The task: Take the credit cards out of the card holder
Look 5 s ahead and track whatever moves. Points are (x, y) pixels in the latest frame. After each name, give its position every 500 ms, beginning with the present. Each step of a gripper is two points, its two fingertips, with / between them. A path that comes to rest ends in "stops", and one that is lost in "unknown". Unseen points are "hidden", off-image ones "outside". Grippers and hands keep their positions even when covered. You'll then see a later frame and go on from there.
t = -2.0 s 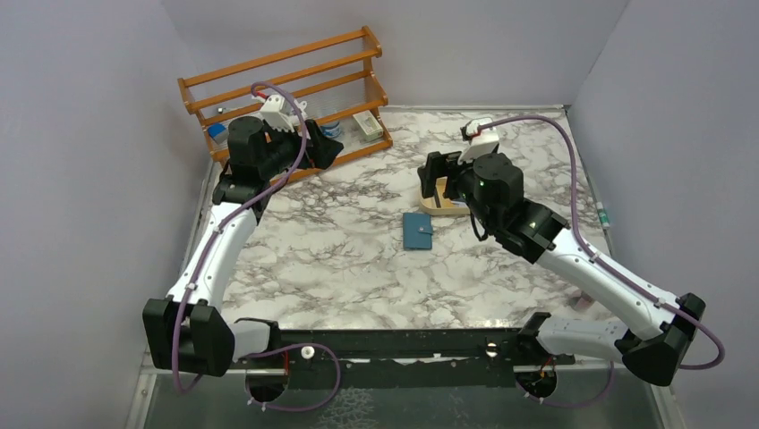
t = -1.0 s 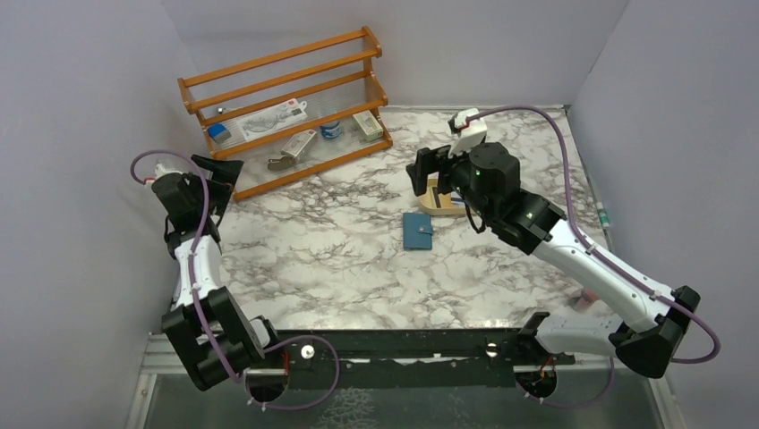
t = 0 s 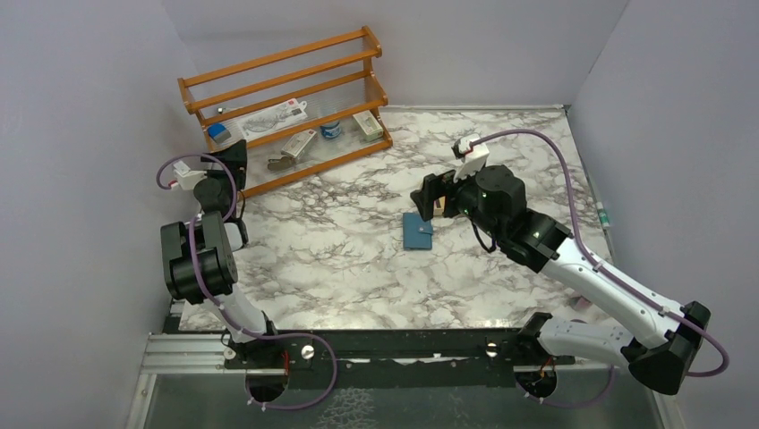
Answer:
wooden shelf rack: (291, 114) (291, 114) (292, 107) (324, 97) (384, 92) (448, 99) (504, 111) (534, 118) stops
robot's left gripper: (239, 158)/(241, 140) (240, 142)/(240, 131) (242, 128)/(242, 124) (267, 110)/(267, 107) (329, 98)/(330, 95) (393, 91)/(395, 88) (446, 109)/(447, 106) (466, 118)/(468, 116) (430, 133)/(446, 125) (353, 108)/(379, 108) (329, 184)/(358, 185)
robot's right gripper: (413, 192)/(448, 178) (409, 198)/(442, 183) (405, 206)/(438, 191) (408, 209)/(440, 194) (417, 209)/(449, 195) (427, 209)/(460, 196) (433, 213)/(466, 201) (434, 214)/(467, 202) (439, 213)/(473, 202) (431, 221)/(466, 213) (419, 240)/(443, 229)

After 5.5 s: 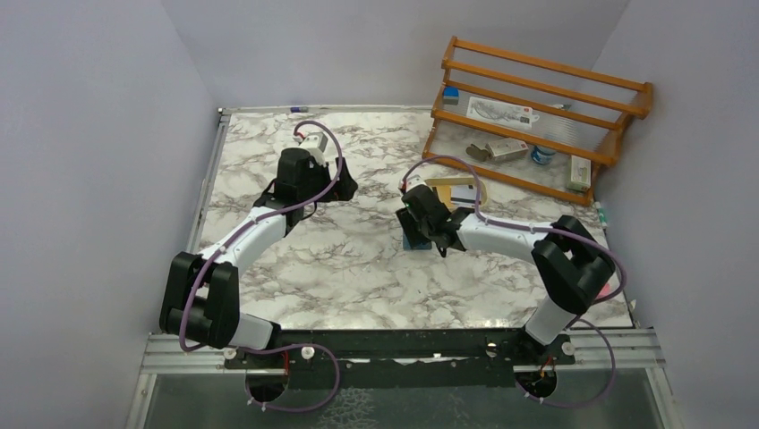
blue card holder: (417, 231) (417, 231) (420, 239) (420, 244) (420, 245) (420, 246) (418, 251) (416, 254) stops
robot's left gripper: (327, 184)/(356, 184) (326, 187)/(355, 188) (334, 195)/(361, 196) (338, 203)/(365, 204) (361, 213)/(388, 216) (385, 233)/(409, 234) (399, 238)/(417, 239) (408, 240)/(408, 240) stops
robot's right gripper: (412, 234)/(429, 226) (413, 226)/(425, 221) (415, 236)/(433, 230) (419, 240)/(433, 237) (421, 241)/(432, 238) (421, 241)/(430, 238) (419, 243)/(425, 242) (417, 246)/(423, 244) (416, 252)/(427, 248) stops

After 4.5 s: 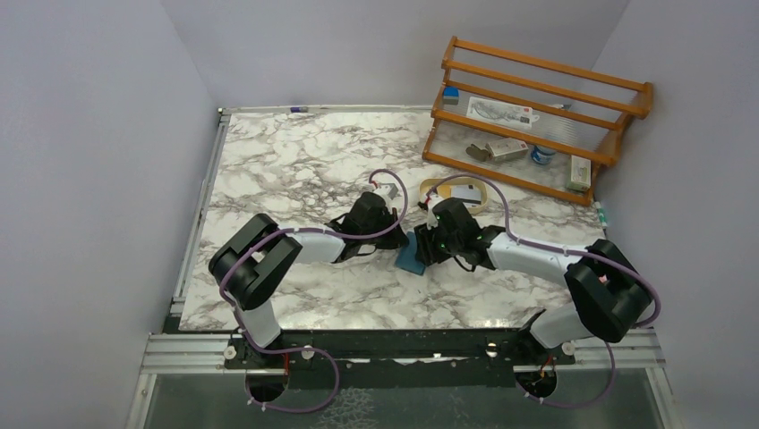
blue card holder: (414, 254) (412, 254) (408, 251) (402, 245) (408, 242) (414, 244) (416, 245) (417, 247) (419, 246) (434, 232) (417, 245)
robot's left gripper: (408, 240)/(408, 240) (408, 240)/(408, 240) (406, 238)/(406, 238) (402, 235)/(402, 235) (392, 238)/(392, 238) (389, 237)/(390, 237) (389, 237)/(389, 237) (388, 235)/(389, 235) (390, 232)/(391, 232) (377, 237)/(395, 237) (393, 243)/(407, 240)
robot's right gripper: (417, 256)/(428, 251) (414, 256)/(424, 251) (415, 250)/(415, 250) (408, 241)/(408, 241) (400, 218)/(401, 218) (416, 219)/(417, 218) (444, 234)/(449, 234) (441, 251)/(463, 252) (435, 260)/(443, 261) (445, 241)/(445, 242) (436, 257)/(436, 258)

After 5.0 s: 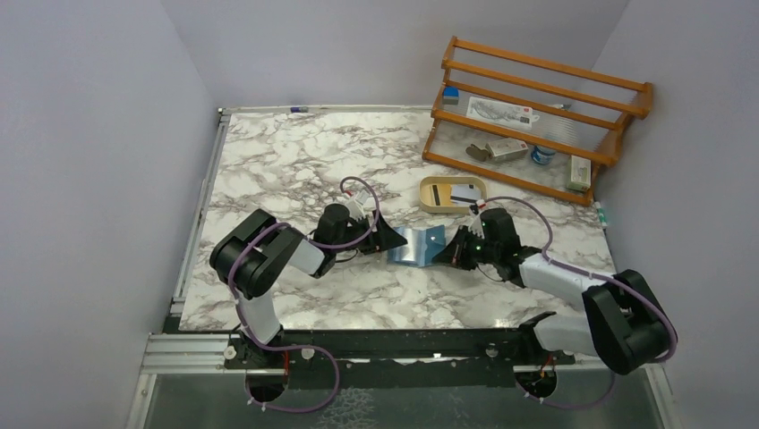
blue card holder: (416, 247) (414, 249) (415, 248) (415, 244) (407, 231) (400, 233) (402, 235) (403, 237) (403, 238) (406, 240) (410, 243)
robot's left gripper: (393, 243)/(407, 240) (392, 247)/(402, 244) (391, 241)/(393, 241) (392, 240)/(392, 240) (382, 220)/(382, 220) (383, 218)/(383, 218) (386, 223)/(386, 223) (385, 224)/(385, 224) (385, 226)/(386, 226) (386, 226)/(386, 226) (389, 234)/(389, 234)
robot's right gripper: (435, 259)/(435, 259) (433, 262)/(433, 262) (432, 263)/(433, 263) (426, 256)/(438, 261) (435, 234)/(454, 236) (436, 240)/(455, 242) (436, 243)/(455, 245) (435, 237)/(453, 238) (434, 242)/(453, 243) (430, 233)/(447, 234) (393, 225)/(411, 226)

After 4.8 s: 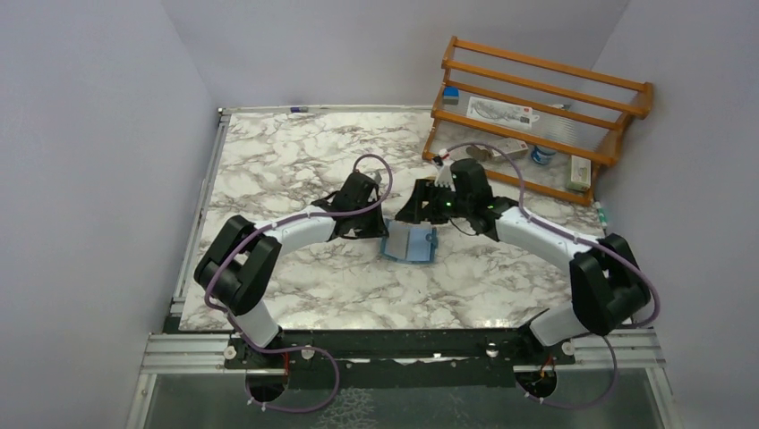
robot's left gripper: (388, 234)/(388, 234) (390, 236)/(390, 236) (391, 238)/(391, 238) (389, 244)/(396, 243) (390, 245)/(392, 244) stops
robot's right gripper: (398, 216)/(416, 217) (386, 219)/(405, 220) (388, 223)/(409, 222) (394, 232)/(416, 232) stops

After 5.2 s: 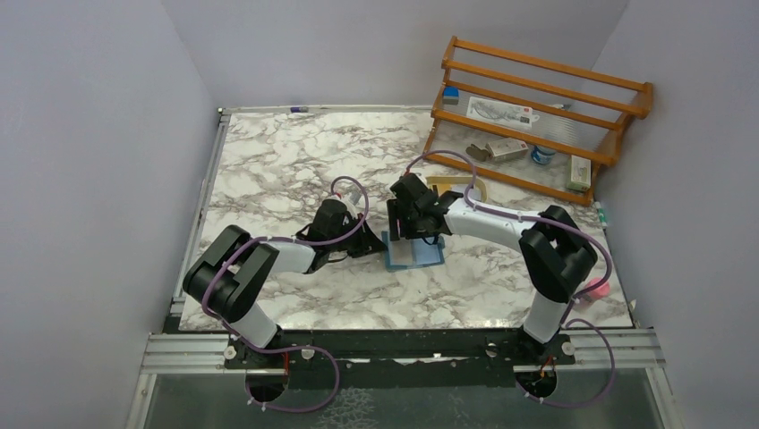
blue card holder: (414, 249) (413, 250) (412, 251) (411, 253) (410, 255) (410, 255) (409, 255) (406, 256) (402, 263) stops
robot's right gripper: (393, 236)/(415, 234) (388, 238)/(410, 236) (388, 242)/(410, 238) (396, 241)/(418, 237) (410, 228)/(436, 224) (396, 252)/(416, 250) (391, 251)/(408, 251) (386, 252)/(401, 254) (386, 255)/(396, 261) (392, 252)/(398, 262) (389, 248)/(393, 259)

